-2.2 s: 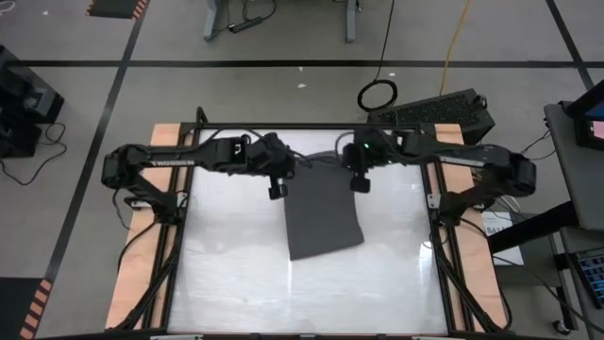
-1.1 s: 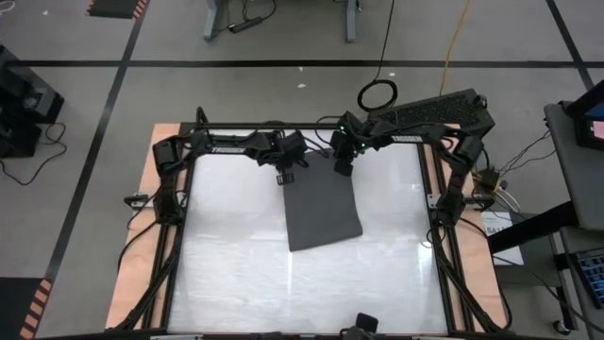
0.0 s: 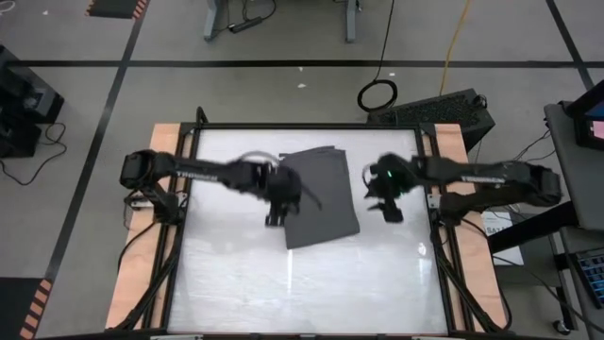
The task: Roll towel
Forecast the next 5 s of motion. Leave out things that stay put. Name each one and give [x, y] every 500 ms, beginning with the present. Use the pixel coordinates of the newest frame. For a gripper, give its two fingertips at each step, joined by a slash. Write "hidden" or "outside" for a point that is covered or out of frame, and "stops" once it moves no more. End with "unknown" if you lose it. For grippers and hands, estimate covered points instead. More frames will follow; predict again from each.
gray towel: [317, 196] [317, 196] [320, 196] [323, 196] [318, 198] [317, 199] [318, 201] [326, 208] [337, 218] stops
robot's left gripper: [292, 194]/[290, 208] [294, 228]/[291, 243] [297, 234]/[294, 247] [297, 234]/[293, 247] [297, 243]/[292, 256] [295, 247]/[291, 261] [299, 245]/[296, 260] [297, 251]/[297, 252] [299, 254]/[299, 254] [302, 255]/[302, 255] [305, 249]/[305, 249]
robot's right gripper: [367, 209]/[365, 199] [357, 230]/[353, 219] [351, 235]/[347, 225] [351, 235]/[350, 231] [349, 233]/[349, 233] [349, 232]/[349, 232] [348, 234]/[348, 234] [350, 252]/[350, 252] [356, 268]/[356, 268] [360, 275]/[359, 271] [365, 282]/[362, 272]

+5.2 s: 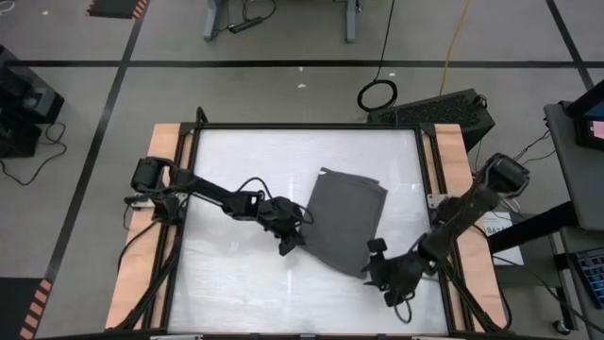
gray towel: [342, 221] [343, 218] [343, 218] [343, 220] [346, 222] [350, 229] [352, 235] [351, 238] [342, 242] [340, 250] [340, 254]
robot's left gripper: [305, 243]/[305, 243] [301, 237]/[301, 237] [301, 237]/[301, 237] [300, 240]/[300, 241] [302, 241]/[302, 242] [308, 241]/[307, 245] [319, 239]/[313, 250] [339, 232]/[334, 242] [312, 232]/[310, 239] [318, 247]/[315, 255] [328, 236]/[322, 247]
robot's right gripper: [363, 283]/[361, 273] [355, 276]/[354, 266] [349, 271]/[351, 260] [352, 270]/[352, 270] [355, 275]/[355, 275] [360, 281]/[360, 281] [362, 288]/[362, 288] [362, 292]/[362, 291] [359, 298]/[359, 298] [356, 303]/[357, 302] [367, 300]/[371, 290]

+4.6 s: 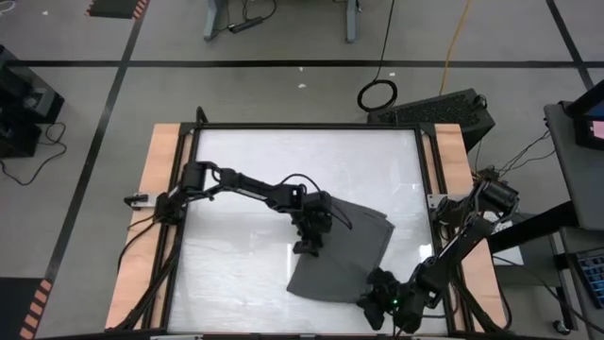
gray towel: [340, 252] [340, 255] [331, 248] [325, 236] [321, 221] [318, 209] [318, 209] [318, 208] [317, 207] [317, 212] [319, 221]
robot's left gripper: [321, 247]/[318, 256] [329, 233]/[324, 244] [319, 228]/[315, 239] [296, 206]/[295, 215] [280, 205]/[280, 213] [286, 195]/[285, 206] [292, 238]/[288, 250] [284, 245]/[281, 256] [285, 250]/[280, 262] [288, 246]/[286, 255] [285, 264]/[285, 264]
robot's right gripper: [357, 304]/[358, 302] [369, 287]/[375, 278] [355, 259]/[362, 254] [340, 229]/[346, 224] [333, 208]/[338, 203] [332, 208]/[335, 200] [347, 255]/[346, 245] [344, 259]/[344, 249] [342, 253]/[343, 244] [342, 253]/[343, 249] [346, 268]/[346, 268]

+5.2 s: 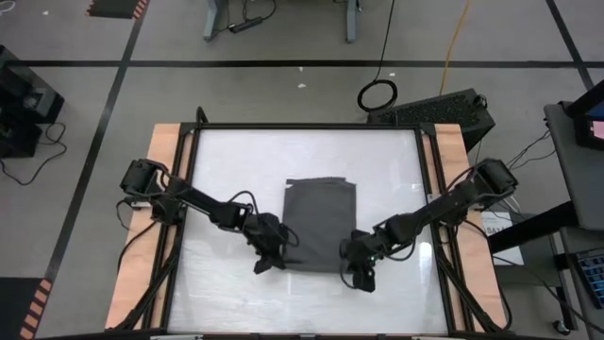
robot's left gripper: [284, 269]/[284, 269] [285, 261]/[285, 261] [283, 257]/[283, 257] [289, 256]/[289, 256] [295, 249]/[295, 249] [292, 253]/[292, 253] [280, 268]/[280, 268] [286, 268]/[285, 272] [293, 278]/[287, 289] [301, 252]/[299, 262] [284, 243]/[282, 254]
robot's right gripper: [348, 273]/[348, 273] [349, 262]/[349, 262] [348, 257]/[349, 255] [340, 261]/[339, 249] [338, 271]/[336, 257] [339, 272]/[339, 267] [339, 276]/[339, 276] [341, 276]/[341, 276] [337, 271]/[337, 271] [337, 271]/[337, 271] [335, 266]/[335, 266]

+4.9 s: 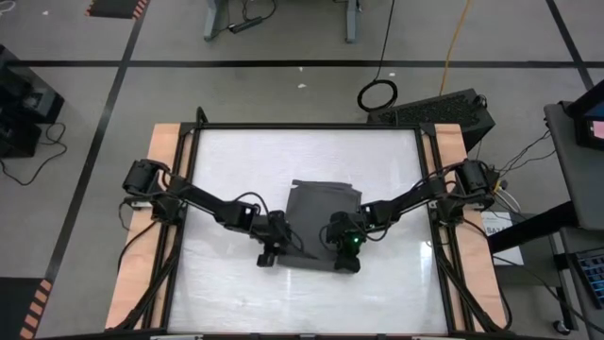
robot's left gripper: [286, 244]/[284, 254] [286, 223]/[284, 235] [293, 254]/[287, 264] [294, 254]/[287, 264] [294, 245]/[289, 255] [292, 248]/[292, 249] [293, 249]/[293, 250] [293, 250]/[293, 251] [295, 249]/[294, 250] [294, 251]/[294, 252] [289, 254]/[289, 254]
robot's right gripper: [335, 268]/[335, 268] [334, 264]/[334, 264] [333, 260]/[333, 260] [332, 258]/[332, 258] [332, 257]/[332, 257] [334, 259]/[334, 253] [339, 268]/[336, 255] [335, 263]/[335, 249] [339, 268]/[340, 254] [346, 272]/[346, 271] [345, 265]/[345, 265]

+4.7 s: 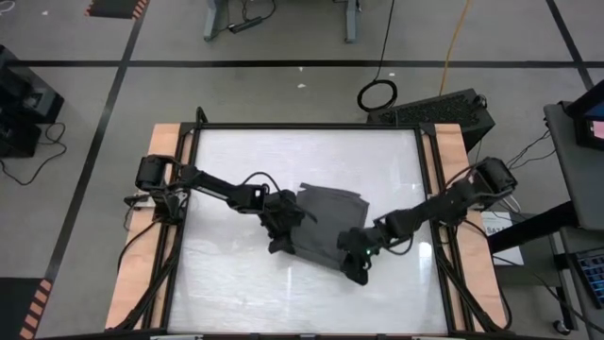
gray towel: [327, 227] [325, 221] [321, 220] [318, 221] [317, 221] [317, 221] [315, 222] [312, 227] stops
robot's left gripper: [292, 253]/[292, 253] [289, 252]/[289, 253] [287, 251]/[288, 252] [286, 251]/[286, 252] [286, 251]/[287, 251] [287, 251]/[287, 251] [287, 251]/[287, 252] [281, 263]/[281, 265] [281, 263]/[280, 269] [287, 260]/[282, 268] [296, 270]/[291, 279]
robot's right gripper: [346, 272]/[346, 272] [347, 263]/[347, 262] [348, 261]/[349, 259] [348, 263]/[349, 255] [341, 275]/[339, 263] [336, 268]/[334, 257] [339, 262]/[339, 262] [335, 262]/[335, 261] [339, 261]/[340, 261] stops

